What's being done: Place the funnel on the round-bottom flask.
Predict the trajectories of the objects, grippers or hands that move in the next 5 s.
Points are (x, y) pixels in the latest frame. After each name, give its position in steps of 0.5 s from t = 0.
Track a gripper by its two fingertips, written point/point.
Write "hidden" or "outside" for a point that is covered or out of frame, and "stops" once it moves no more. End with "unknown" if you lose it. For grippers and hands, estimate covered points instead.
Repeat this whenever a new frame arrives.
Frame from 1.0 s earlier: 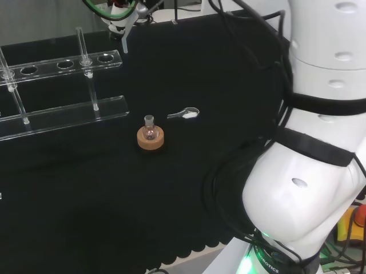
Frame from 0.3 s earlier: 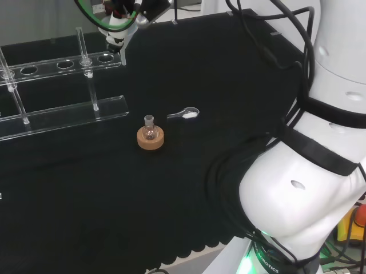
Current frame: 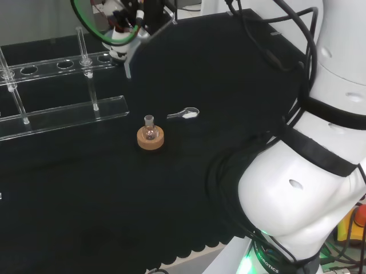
translucent plastic funnel: (122, 56) (142, 72) (145, 77) (146, 81) (147, 85) (148, 89) (148, 94) (147, 96) (147, 98) (146, 100) (145, 102)
robot gripper: (116, 64)/(119, 60) (135, 81)/(138, 77) (137, 86)/(140, 82) (138, 90)/(141, 86) (140, 95)/(143, 91) (141, 99)/(144, 95) (141, 103)/(144, 99) (140, 105)/(143, 101) (140, 107)/(142, 103) (138, 109)/(141, 105) (137, 111)/(140, 107)

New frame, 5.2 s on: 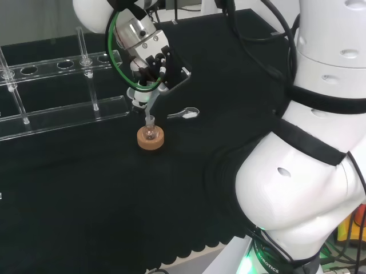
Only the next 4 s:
translucent plastic funnel: (145, 103) (144, 104) (145, 105) (146, 105) (146, 106) (147, 108) stops
robot gripper: (137, 112)/(140, 108) (136, 113)/(139, 109) (138, 114)/(140, 110) (139, 115)/(142, 111) (139, 116)/(142, 112) (140, 117)/(143, 113) (142, 118)/(145, 113) (141, 114)/(146, 107) (140, 108)/(145, 101)

